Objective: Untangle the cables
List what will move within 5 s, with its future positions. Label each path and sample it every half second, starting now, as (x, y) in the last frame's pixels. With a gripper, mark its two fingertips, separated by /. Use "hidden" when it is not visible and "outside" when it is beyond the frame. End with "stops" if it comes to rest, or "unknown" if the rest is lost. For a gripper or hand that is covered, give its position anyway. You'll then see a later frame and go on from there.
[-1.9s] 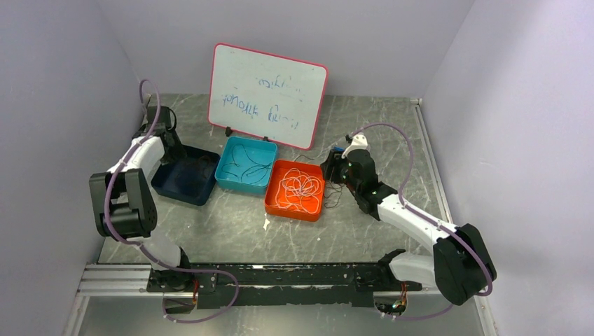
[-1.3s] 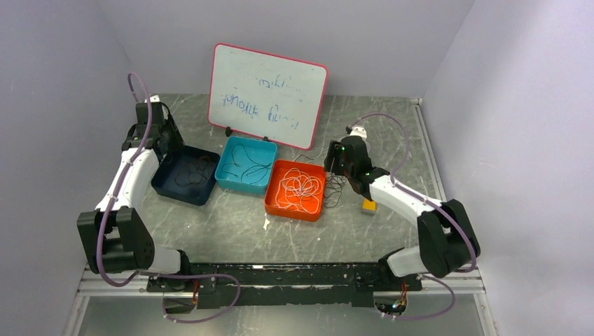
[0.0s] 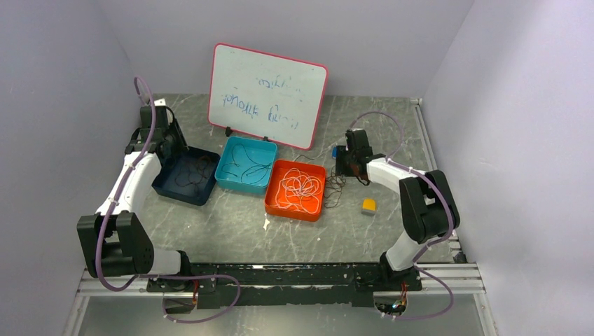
thin brown cable: (329, 181) (329, 181) (329, 178) (334, 169) (339, 168) (343, 171) (345, 171) (345, 166) (344, 154) (344, 145) (344, 138)
thin brown cable: (333, 188) (333, 188) (333, 185) (336, 174) (340, 170) (342, 171) (343, 172) (342, 171) stops
robot's left gripper: (174, 149)/(184, 146) (173, 149)/(183, 146) (173, 149)/(183, 146) (180, 135)/(192, 133) (263, 113)/(275, 118) (330, 120)/(338, 129) (348, 134)/(356, 144) (353, 142)/(355, 144) (359, 130)/(359, 131) (362, 118)/(362, 118) (368, 123)/(368, 124)
robot's right gripper: (338, 170)/(352, 171) (336, 165)/(347, 165) (338, 161)/(339, 161) (348, 147)/(348, 147) (355, 141)/(355, 141) (357, 141)/(357, 141) (358, 141)/(358, 141) (358, 140)/(358, 140) (358, 145)/(363, 146) (350, 144)/(367, 144) (344, 133)/(359, 131)

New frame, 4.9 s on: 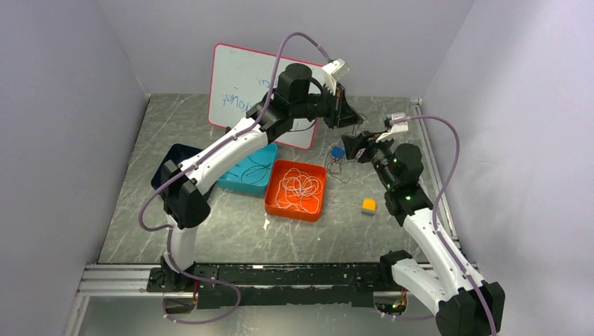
thin brown cable: (344, 145) (342, 109) (330, 87) (293, 98) (235, 133) (191, 159) (189, 167) (190, 171) stops
thin brown cable: (337, 164) (347, 182) (354, 194) stops
robot's left gripper: (364, 122)/(364, 122) (374, 106)/(374, 106) (340, 55)/(340, 55) (290, 63)/(290, 63) (228, 100)/(228, 100) (182, 118)/(182, 118) (175, 136)/(175, 136) (179, 155)/(179, 155) (187, 168)/(189, 166) (173, 160)/(186, 153) (173, 151)/(188, 145)
robot's right gripper: (344, 135)/(361, 132) (344, 144)/(347, 143) (345, 159)/(349, 159) (349, 152)/(358, 153) (347, 152)/(356, 153) (343, 155)/(352, 156) (343, 155)/(352, 156) (342, 155)/(352, 156) (345, 153)/(355, 154) (348, 153)/(358, 155) (355, 158)/(366, 162)

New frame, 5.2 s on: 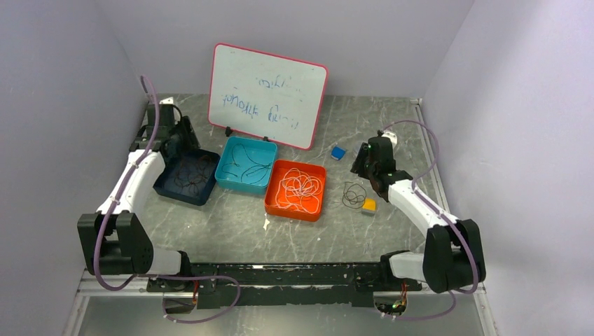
thin brown cable: (354, 195) (354, 195) (351, 193) (349, 190) (345, 181) (338, 164) (331, 157) (329, 159) (330, 154) (328, 145) (321, 132)
robot's left gripper: (181, 149)/(196, 144) (183, 148)/(197, 144) (180, 147)/(195, 143) (180, 145)/(195, 140) (219, 130)/(234, 130) (288, 127)/(300, 134) (322, 131)/(330, 143) (333, 140)/(337, 147) (336, 140)/(336, 140) (334, 132)/(335, 132) (325, 114)/(325, 114)
robot's right gripper: (355, 164)/(365, 168) (355, 180)/(368, 183) (356, 185)/(364, 187) (359, 183)/(359, 183) (352, 163)/(352, 163) (350, 141)/(350, 141) (342, 137)/(342, 137) (338, 139)/(338, 139) (339, 138)/(343, 136) stops

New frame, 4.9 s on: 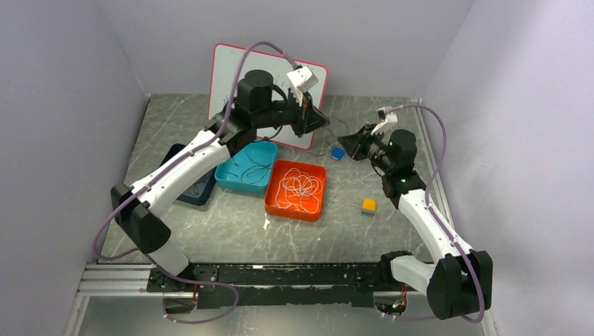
thin brown cable: (328, 137) (291, 110) (236, 111) (197, 147) (188, 167) (189, 170) stops
robot's left gripper: (329, 121)/(329, 121) (292, 89)/(293, 89) (228, 91)/(229, 91) (185, 126)/(185, 126) (171, 152)/(172, 152) (168, 154)/(168, 154) (164, 142)/(164, 142) (177, 161)/(177, 160) (178, 174)/(185, 171) (157, 153)/(181, 144) (147, 126)/(175, 117)
robot's right gripper: (340, 137)/(341, 137) (348, 139)/(353, 140) (340, 140)/(347, 140) (339, 142)/(346, 141) (338, 142)/(346, 141) (339, 142)/(346, 141) (339, 142)/(347, 141) (339, 142)/(347, 141) (339, 143)/(347, 142) (343, 142)/(354, 142) (376, 124)/(402, 135)

